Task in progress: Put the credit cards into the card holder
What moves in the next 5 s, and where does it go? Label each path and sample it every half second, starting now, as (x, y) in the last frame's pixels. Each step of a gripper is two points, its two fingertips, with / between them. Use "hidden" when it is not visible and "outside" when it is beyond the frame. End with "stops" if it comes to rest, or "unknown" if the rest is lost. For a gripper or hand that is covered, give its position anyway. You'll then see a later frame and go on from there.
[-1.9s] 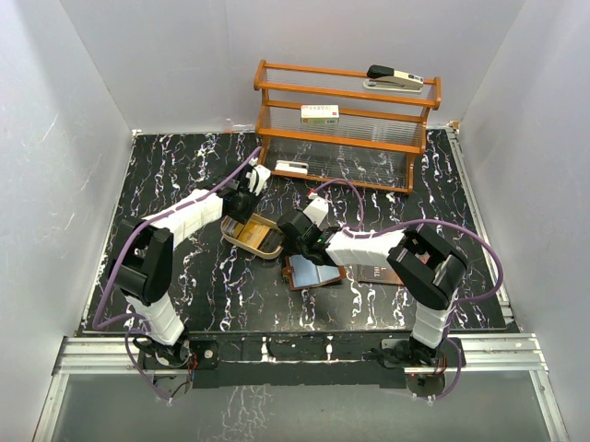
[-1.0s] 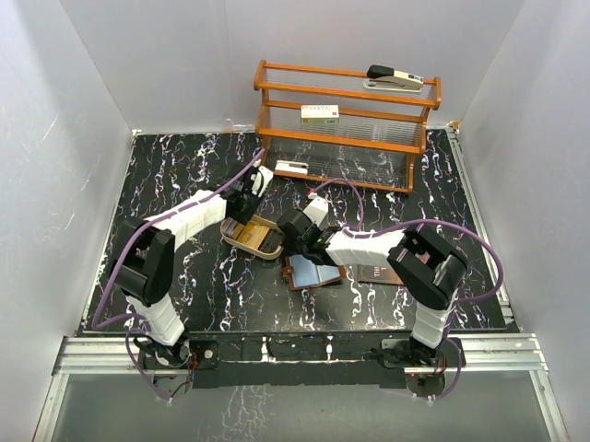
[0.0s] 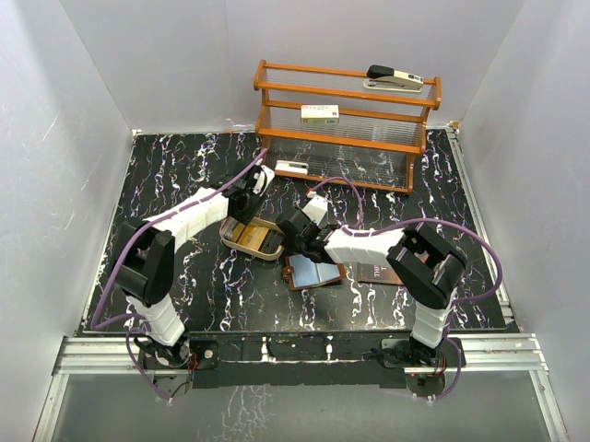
gold credit card: (242, 230) (240, 229) (238, 222) (242, 216) (277, 220) (298, 245) (305, 254) (307, 260) (310, 264) (313, 267) (314, 267)
robot's left gripper: (234, 210)/(244, 217) (242, 214)/(242, 214) (241, 202)/(241, 202) (249, 198)/(249, 198) (280, 209)/(280, 209) (299, 237)/(299, 237) (306, 242)/(306, 242) (307, 247)/(307, 247) (309, 253)/(309, 253) stops
robot's right gripper: (285, 238)/(286, 239) (285, 238)/(286, 239) (280, 239)/(283, 240) (292, 227)/(302, 228) (332, 244)/(337, 244) (343, 266)/(345, 266) (337, 254)/(341, 254) (335, 262)/(338, 262) (340, 272)/(342, 272) stops

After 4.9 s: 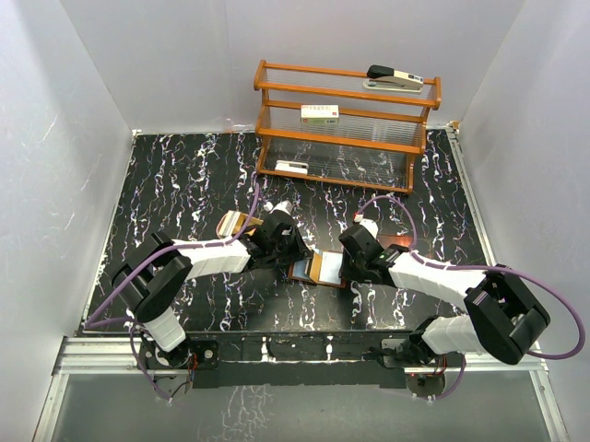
gold credit card: (314, 267) (314, 267) (317, 262) (315, 266) (318, 265) (319, 263) (320, 262) (321, 262) (323, 262) stops

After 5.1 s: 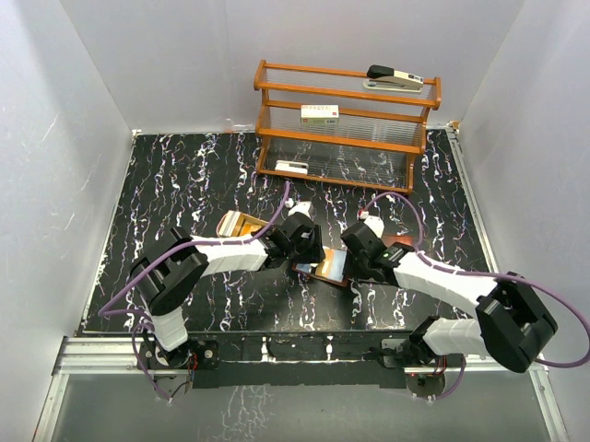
robot's left gripper: (311, 255)/(323, 255) (319, 257)/(323, 257) (319, 256)/(329, 257) (316, 254)/(329, 255) (320, 255)/(332, 257) (318, 257)/(331, 258) (316, 256)/(330, 258) (323, 257)/(335, 259) (328, 258)/(339, 260) (328, 258)/(339, 259) (332, 255)/(342, 256)

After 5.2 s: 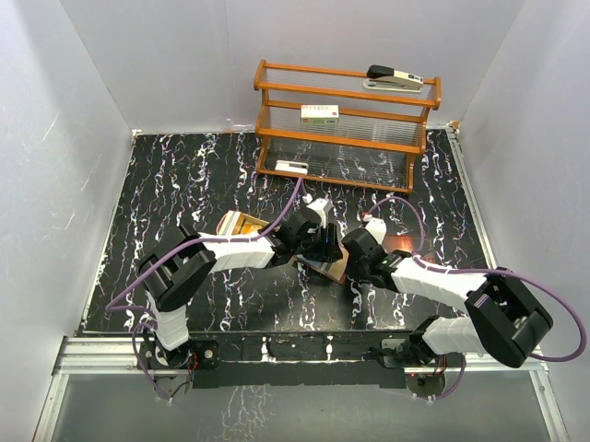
robot's left gripper: (332, 254)/(342, 256) (316, 250)/(330, 252) (279, 221)/(298, 226) (227, 209)/(249, 216) (223, 214)/(243, 223) (224, 216)/(238, 222) (226, 214)/(236, 219) (230, 218)/(242, 224) (231, 219)/(235, 221) (232, 217)/(235, 218) (230, 220)/(237, 224)
robot's right gripper: (348, 266)/(349, 267) (351, 262)/(353, 263) (342, 256)/(347, 257) stops

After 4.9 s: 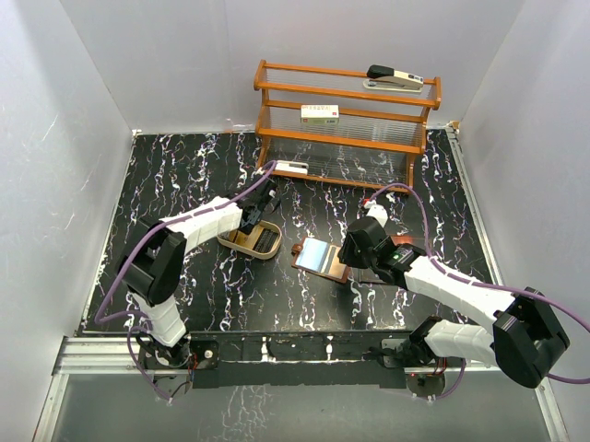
beige oval tray of cards: (249, 236) (248, 235) (246, 235) (244, 234) (243, 234) (242, 234) (242, 234) (238, 231) stops
robot's left gripper: (230, 220)/(238, 225) (232, 218)/(233, 218) (230, 216)/(235, 219) (228, 219)/(233, 222) (227, 216)/(229, 218) (222, 212)/(237, 222) (217, 212)/(231, 222) (222, 214)/(226, 217) (219, 209)/(224, 214) (221, 211)/(221, 211) (226, 203)/(226, 203)

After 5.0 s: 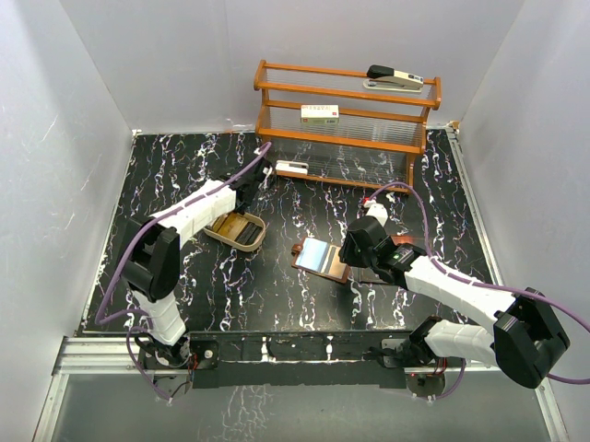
beige oval tray of cards: (234, 229) (234, 229) (234, 229) (232, 228) (228, 225) (227, 224) (225, 224) (225, 223) (224, 223) stops
robot's left gripper: (226, 204)/(226, 204) (229, 215)/(232, 217) (218, 209)/(228, 216) (215, 210)/(218, 212) (212, 206)/(216, 210) (209, 204)/(219, 212) (200, 203)/(213, 212) (196, 201)/(210, 210) (199, 204)/(215, 211) (195, 204)/(210, 211) (191, 202)/(207, 208)
robot's right gripper: (341, 252)/(345, 253) (341, 252)/(345, 253) (341, 252)/(345, 253) (341, 252)/(345, 252) (340, 251)/(345, 251) (340, 251)/(345, 251) (341, 250)/(345, 251) (341, 249)/(345, 250) (303, 238)/(308, 240) (253, 226)/(261, 229) (241, 228)/(247, 230)

